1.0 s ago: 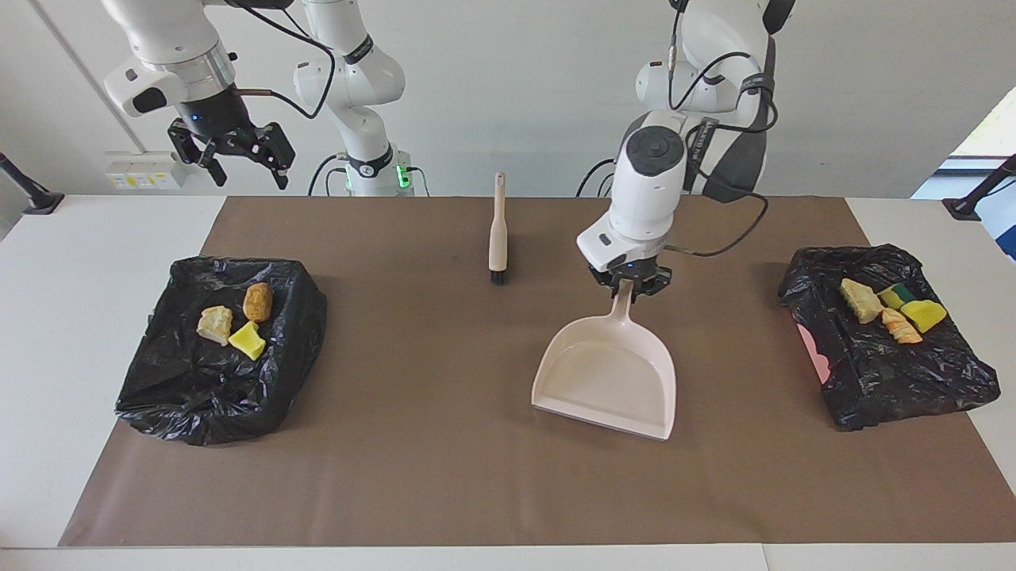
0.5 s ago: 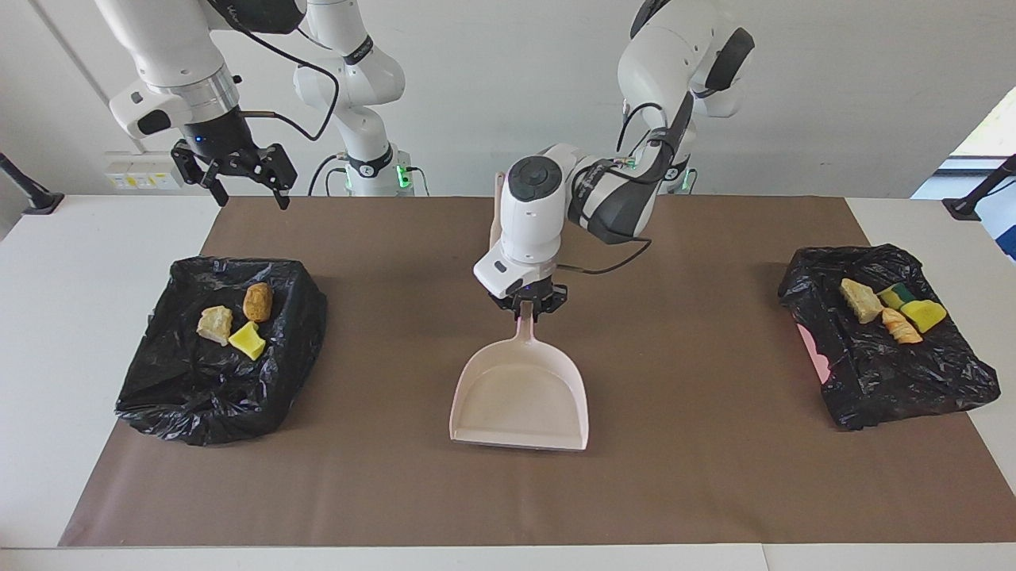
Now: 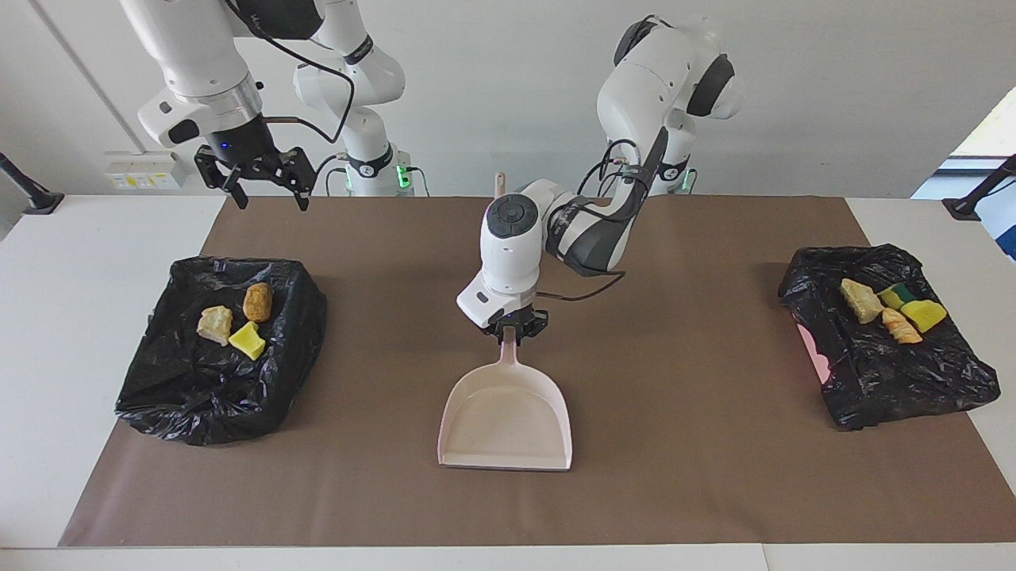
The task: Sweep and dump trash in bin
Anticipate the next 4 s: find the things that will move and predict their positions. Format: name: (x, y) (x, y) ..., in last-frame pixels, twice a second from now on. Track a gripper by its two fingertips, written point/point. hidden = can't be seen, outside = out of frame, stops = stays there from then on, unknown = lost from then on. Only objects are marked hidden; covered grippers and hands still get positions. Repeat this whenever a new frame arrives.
robot's left gripper: (502, 342)/(517, 343) (497, 343)/(524, 345) (551, 319)/(602, 322) (661, 244)/(717, 248) (740, 194)/(801, 201) (743, 191)/(805, 198) (762, 189)/(824, 194) stops
robot's right gripper: (246, 205)/(303, 207) (241, 205)/(297, 208) (228, 201)/(285, 203) stops

